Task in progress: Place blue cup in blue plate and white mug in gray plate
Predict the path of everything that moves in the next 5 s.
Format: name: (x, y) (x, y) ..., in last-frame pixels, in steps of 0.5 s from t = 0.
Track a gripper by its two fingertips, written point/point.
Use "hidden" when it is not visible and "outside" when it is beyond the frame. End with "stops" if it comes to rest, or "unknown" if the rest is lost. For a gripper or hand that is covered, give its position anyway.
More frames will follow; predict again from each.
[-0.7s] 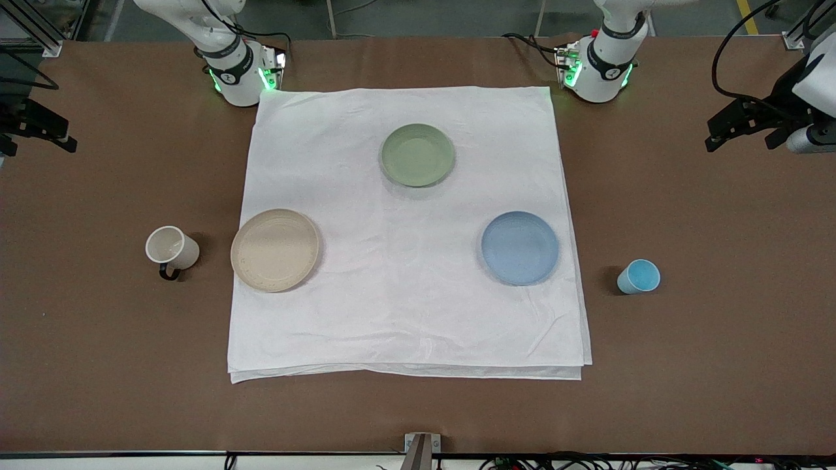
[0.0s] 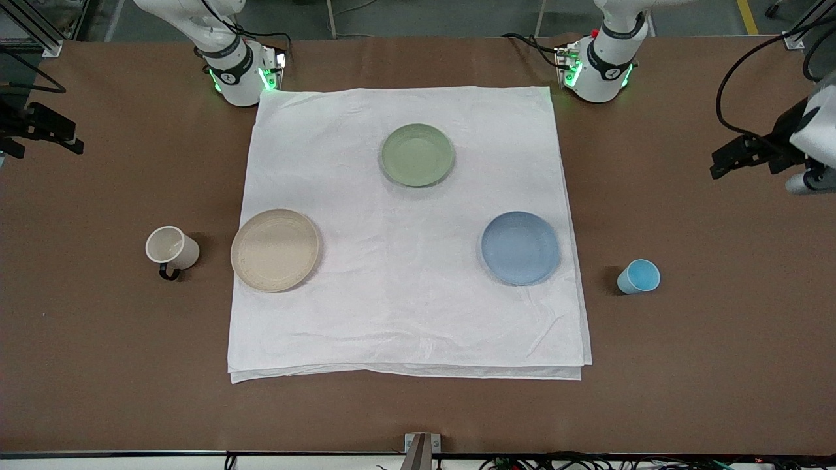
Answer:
white mug: (171, 249) (171, 249) (171, 249) (172, 249) (175, 249) (213, 245) (251, 241) (262, 238) stops
blue cup: (639, 277) (639, 277) (639, 277) (639, 276) (639, 273) (595, 264) (550, 255) (532, 258) stops
robot's left gripper: (715, 175)/(767, 171) (670, 249)/(712, 245) (659, 267)/(694, 261) (648, 271)/(675, 266) (650, 271)/(653, 270) (637, 270)/(638, 270) (564, 252)/(566, 252) (534, 251)/(545, 247) (530, 261)/(562, 249) (651, 259)/(699, 246) (706, 224)/(761, 212)
robot's right gripper: (27, 154)/(81, 150) (70, 240)/(116, 237) (120, 277)/(155, 282) (149, 271)/(177, 275) (165, 269)/(171, 270) (189, 269)/(195, 271) (245, 262)/(251, 264) (253, 258)/(259, 260) (231, 257)/(260, 265) (127, 257)/(169, 261) (44, 240)/(88, 242)

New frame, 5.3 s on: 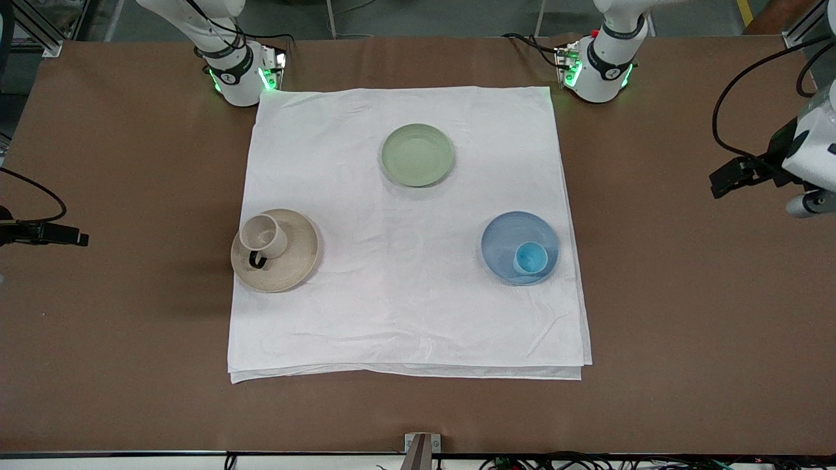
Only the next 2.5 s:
robot's left gripper: (716, 194)/(772, 184) (717, 168)/(770, 159) (710, 162)/(762, 154) (707, 156)/(760, 150) stops
robot's right gripper: (40, 239)/(85, 240) (41, 214)/(88, 215) (48, 186)/(98, 187) (34, 152)/(85, 151) stops

